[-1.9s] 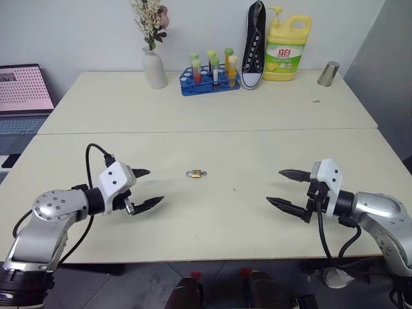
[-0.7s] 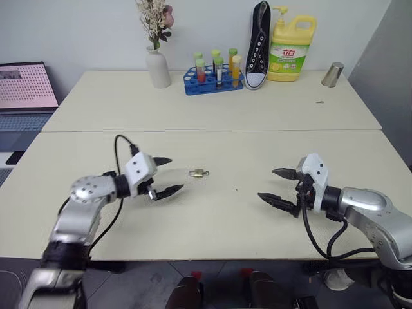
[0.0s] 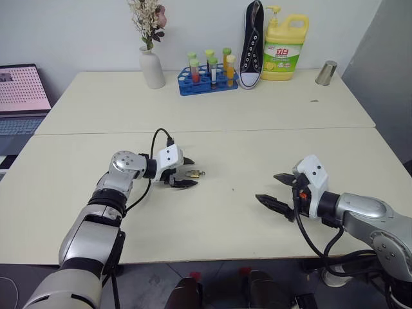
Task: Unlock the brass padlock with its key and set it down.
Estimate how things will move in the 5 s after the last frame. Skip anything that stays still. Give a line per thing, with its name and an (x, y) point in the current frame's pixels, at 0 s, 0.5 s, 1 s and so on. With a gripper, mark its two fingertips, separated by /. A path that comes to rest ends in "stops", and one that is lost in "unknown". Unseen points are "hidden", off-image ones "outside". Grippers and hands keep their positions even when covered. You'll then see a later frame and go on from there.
brass padlock: (195, 174) (192, 178) (206, 178) (217, 178) (215, 178) (216, 178) (216, 178) (217, 179) (219, 181) stops
small silver key: (203, 173) (201, 177) (216, 179) (227, 180) (225, 179) (225, 180) (225, 180) (227, 180) (229, 182) stops
left gripper: (194, 163)/(198, 183) (195, 174)/(196, 182) (209, 173)/(209, 183) (220, 172)/(218, 183) (218, 171)/(216, 183) (219, 173)/(217, 183) (218, 173)/(216, 183) (220, 173)/(218, 184) (222, 175)/(220, 185) stops
right gripper: (273, 176)/(255, 195) (274, 175)/(256, 195) (258, 170)/(243, 191) (240, 167)/(229, 187) (231, 169)/(221, 187) (223, 180)/(223, 182) (227, 174)/(223, 183) (228, 175)/(223, 185) (229, 179)/(226, 185) (230, 183)/(229, 185) (229, 182)/(228, 184)

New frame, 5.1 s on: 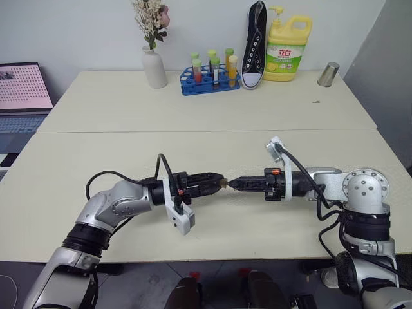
brass padlock: (221, 183) (221, 178) (223, 177) (223, 177) (223, 178) (223, 177) (224, 177) (221, 176) (226, 176) stops
left gripper: (224, 176)/(222, 187) (224, 172)/(222, 183) (226, 171)/(223, 182) (226, 172)/(224, 183) (226, 173)/(225, 184) (227, 172)/(224, 183) (227, 172)/(225, 183) (225, 165)/(225, 184) (222, 162)/(224, 179) (224, 162)/(225, 164) (223, 175)/(224, 178)
right gripper: (229, 182)/(228, 184) (238, 173)/(230, 186) (227, 170)/(221, 185) (223, 173)/(220, 180) (222, 175)/(220, 180) (223, 174)/(220, 181) (222, 175)/(220, 180) (222, 173)/(220, 180) (227, 173)/(225, 180) stops

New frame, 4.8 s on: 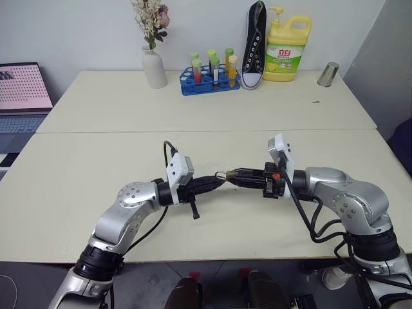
brass padlock: (227, 175) (227, 175) (226, 177) (226, 177) (227, 175) (228, 176) (227, 179) (228, 178) (229, 184) (230, 193) (233, 199)
left gripper: (224, 177)/(225, 181) (221, 171)/(222, 174) (221, 173)/(223, 177) (225, 179)/(226, 183) (227, 179)/(228, 182) (226, 178)/(227, 181) (224, 176)/(225, 180) (220, 173)/(221, 176) (214, 185)/(216, 201) (208, 190)/(212, 220) (206, 189)/(211, 224)
right gripper: (229, 172)/(226, 179) (229, 172)/(226, 179) (228, 173)/(226, 181) (229, 174)/(226, 181) (230, 172)/(228, 179) (229, 174)/(227, 180) (228, 177)/(227, 184) (228, 178)/(227, 185) (229, 184)/(227, 191) (230, 192)/(228, 198) (246, 193)/(241, 205)

